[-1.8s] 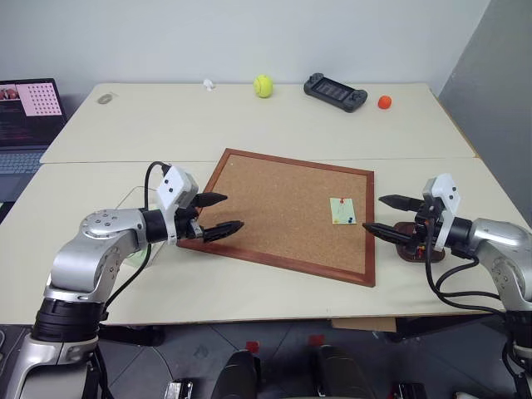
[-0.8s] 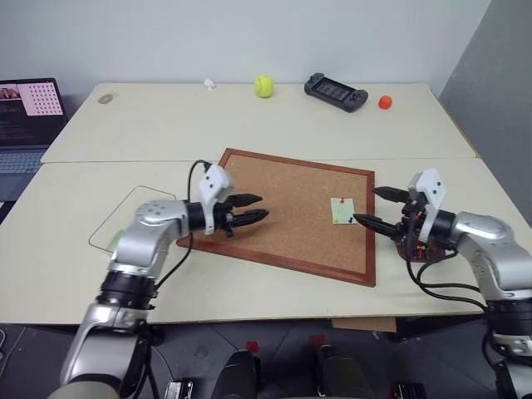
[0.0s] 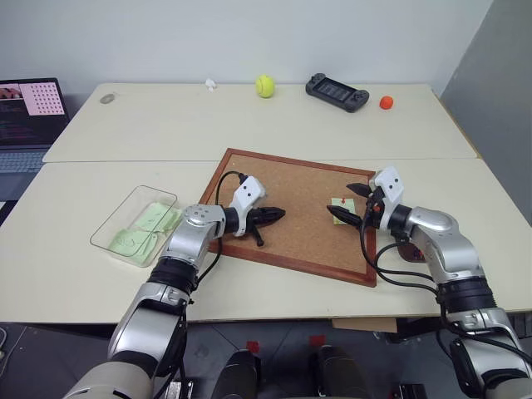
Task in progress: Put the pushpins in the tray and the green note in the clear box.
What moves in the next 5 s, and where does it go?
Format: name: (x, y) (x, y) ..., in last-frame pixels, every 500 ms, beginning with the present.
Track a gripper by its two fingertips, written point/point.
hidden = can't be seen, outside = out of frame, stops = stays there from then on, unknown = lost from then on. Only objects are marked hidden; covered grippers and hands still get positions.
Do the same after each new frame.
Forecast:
red pushpin: (343, 200) hidden hidden hidden hidden hidden (416, 245) hidden hidden hidden hidden
right gripper: (346, 185)/(326, 206) (343, 186)/(329, 200) (342, 186)/(336, 194) (343, 182)/(342, 184) (386, 198)/(385, 200) (430, 214)/(428, 216) (416, 227)/(413, 233) (403, 223)/(391, 237) (354, 213)/(343, 227) (355, 215)/(348, 223) (359, 203)/(356, 208)

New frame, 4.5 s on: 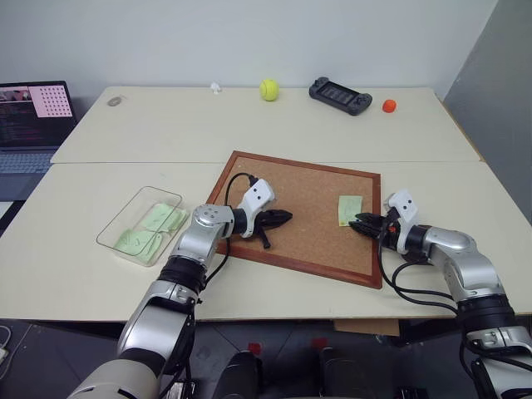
green note: (350, 211) (350, 211) (351, 212) (351, 212) (351, 212) (351, 212) (351, 212) (349, 211) (349, 212) (347, 194) (349, 195)
left gripper: (293, 214)/(293, 216) (293, 214)/(293, 216) (293, 215)/(293, 217) (293, 216)/(293, 217) (293, 216)/(293, 218) (293, 216)/(293, 218) (293, 217)/(293, 219) (292, 217)/(292, 219) (292, 218)/(292, 219) (293, 218)/(293, 220) (291, 202)/(296, 208)
right gripper: (355, 215)/(348, 223) (359, 203)/(356, 208) (370, 201)/(368, 204) (403, 214)/(397, 216) (426, 221)/(412, 227) (433, 216)/(407, 229) (345, 210)/(329, 235) (338, 215)/(329, 228) (334, 219)/(331, 223) (329, 203)/(328, 206) (332, 205)/(331, 209)

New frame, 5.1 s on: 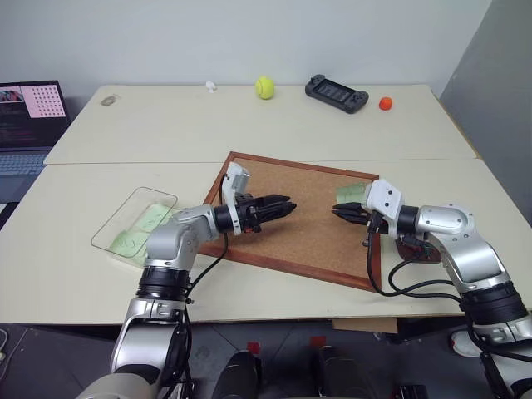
green note: (350, 196) (335, 207) (326, 209) (321, 205) (316, 217) (329, 233) (335, 244) (336, 248) (307, 216) (231, 195) (155, 231)
left gripper: (291, 198)/(297, 205) (308, 200)/(318, 211) (316, 201)/(325, 210) (320, 207)/(324, 211) (316, 217)/(318, 218) (328, 230)/(329, 232) (336, 241)/(336, 243) (336, 244)/(336, 246) (307, 214)/(307, 215) (220, 186)/(226, 186) (121, 203)/(137, 200)
right gripper: (332, 206)/(332, 211) (316, 217)/(315, 223) (309, 222)/(308, 228) (306, 223)/(306, 228) (311, 207)/(310, 212) (392, 209)/(390, 212) (415, 221)/(413, 223) (421, 225)/(409, 229) (408, 199)/(388, 211) (351, 185)/(333, 212) (297, 191)/(286, 225)

